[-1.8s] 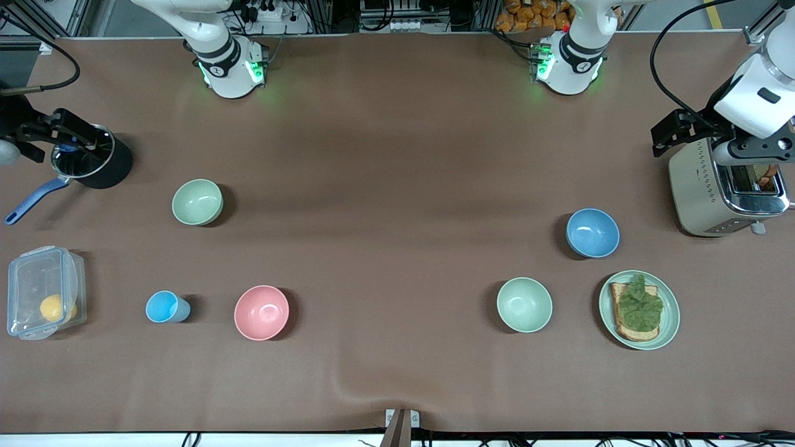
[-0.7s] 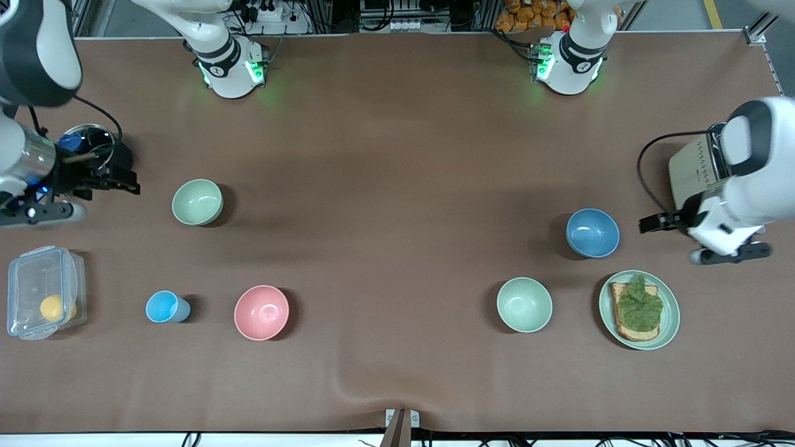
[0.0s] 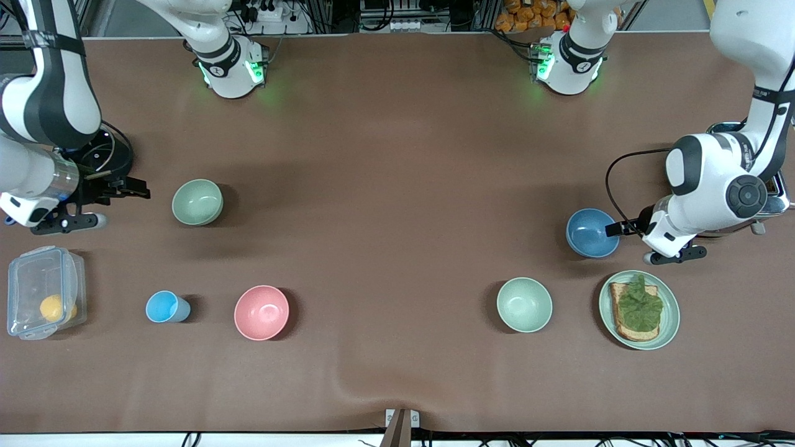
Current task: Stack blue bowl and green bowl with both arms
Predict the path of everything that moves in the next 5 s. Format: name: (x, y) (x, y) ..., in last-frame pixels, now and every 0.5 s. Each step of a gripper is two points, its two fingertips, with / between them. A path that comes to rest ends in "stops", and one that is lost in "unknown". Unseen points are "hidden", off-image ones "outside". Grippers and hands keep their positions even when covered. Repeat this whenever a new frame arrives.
green bowl: (197, 202) (197, 202) (197, 202) (198, 203) (201, 205) (214, 208) (260, 203) (306, 199) (348, 197) (383, 198) (418, 200)
blue bowl: (593, 232) (593, 232) (593, 232) (593, 233) (595, 238) (599, 246) (602, 245) (605, 245) (603, 242) (589, 236) (575, 229)
robot's left gripper: (609, 234)/(641, 228) (604, 234)/(632, 229) (605, 235)/(626, 231) (608, 234)/(621, 231) (614, 235)/(615, 234) (624, 243)/(626, 243) (641, 247)/(643, 247) (636, 247)/(638, 247) (627, 244)/(629, 244) (616, 231)/(618, 231) (600, 228)/(602, 228)
robot's right gripper: (110, 201)/(147, 195) (128, 208)/(161, 200) (151, 216)/(179, 209) (165, 219)/(186, 215) (178, 217)/(180, 216) (188, 212)/(190, 212) (203, 209)/(204, 209) (270, 199)/(271, 199) (333, 189)/(334, 190) (385, 182)/(386, 183) (398, 193)/(400, 193)

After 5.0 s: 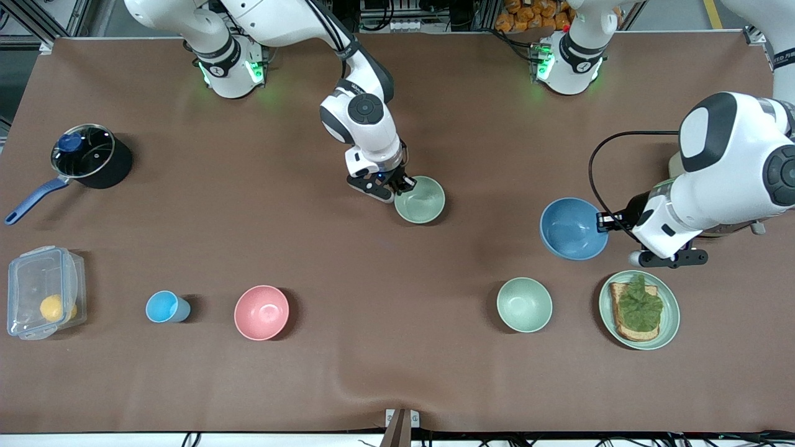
blue bowl: (574, 228) (547, 221) (520, 213) (496, 207) (474, 202) (450, 197) (426, 194) (417, 196) stops
robot's left gripper: (599, 228)/(601, 228) (576, 220)/(578, 219) (542, 209)/(544, 208) (528, 203)/(530, 202) (516, 197)/(517, 197) (474, 192)/(476, 191) (448, 188)/(450, 187) (439, 190)/(441, 190) (439, 191)/(441, 191) (438, 193)/(444, 191) (428, 202)/(457, 193)
robot's right gripper: (399, 193)/(400, 193) (393, 193)/(408, 200) (385, 187)/(409, 206) (372, 197)/(387, 224) (382, 201)/(391, 230) stops

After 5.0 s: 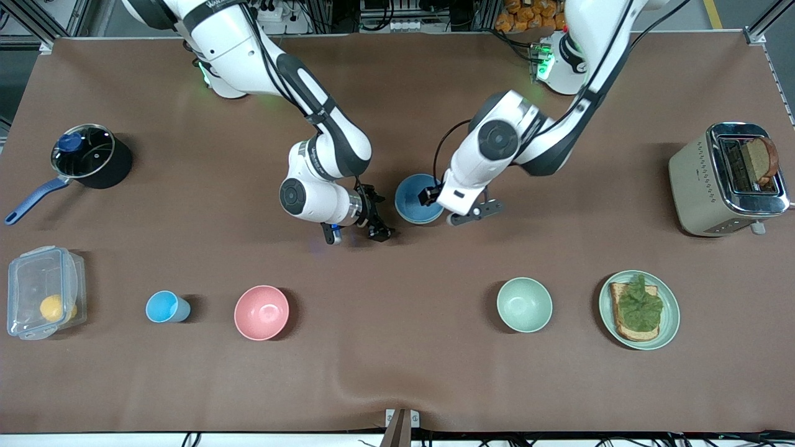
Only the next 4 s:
robot's left gripper: (429, 202)/(458, 193) (497, 199)/(533, 184) (566, 204)/(605, 186) (635, 202)/(681, 191) (682, 200)/(728, 190) (684, 177)/(734, 170) (673, 163)/(724, 159) (665, 152)/(718, 149) (665, 151)/(717, 148)
robot's right gripper: (383, 201)/(392, 230) (348, 208)/(361, 237) (281, 213)/(299, 240) (206, 221)/(228, 245) (111, 217)/(141, 233) (95, 175)/(137, 182) (76, 164)/(125, 170) stops

